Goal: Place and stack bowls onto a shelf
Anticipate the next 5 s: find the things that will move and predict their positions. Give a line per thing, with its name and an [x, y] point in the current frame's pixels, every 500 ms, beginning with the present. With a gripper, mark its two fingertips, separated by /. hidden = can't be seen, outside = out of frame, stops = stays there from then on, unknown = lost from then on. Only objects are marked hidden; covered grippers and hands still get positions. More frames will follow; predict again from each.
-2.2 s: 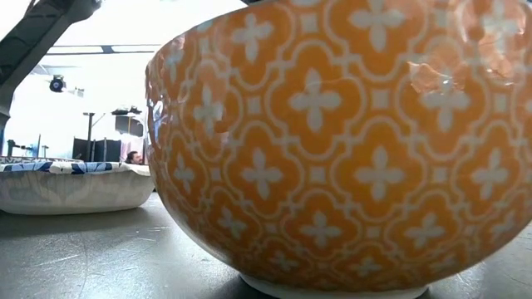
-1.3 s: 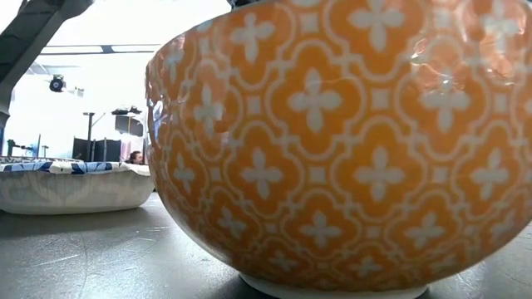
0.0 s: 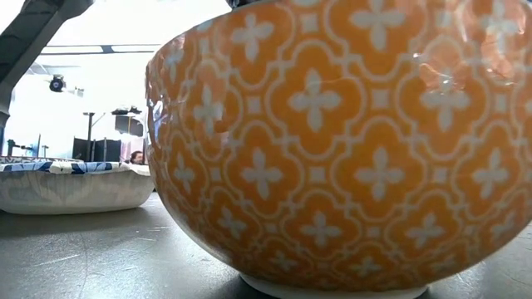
black robot gripper: outside outside outside outside outside outside outside outside [136, 129]/[148, 130] [96, 135]/[113, 135] [93, 146]/[108, 148]

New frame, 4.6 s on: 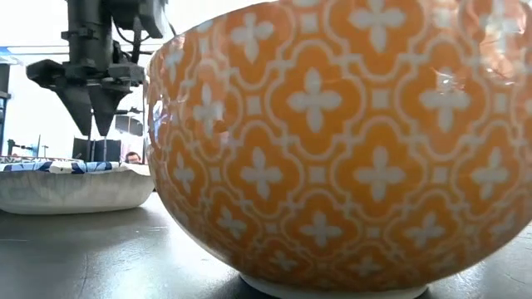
white paper bowl with blue rim: [73, 188] [73, 188] [73, 188] [73, 188] [76, 187] [83, 187] [171, 174] hidden hidden hidden hidden
black robot gripper: [86, 136]/[104, 136] [94, 149]/[108, 151] [102, 162]/[113, 166] [106, 174]/[113, 181] [111, 184]/[110, 192] [114, 185]/[108, 194] [165, 167]/[167, 172] outside outside outside outside

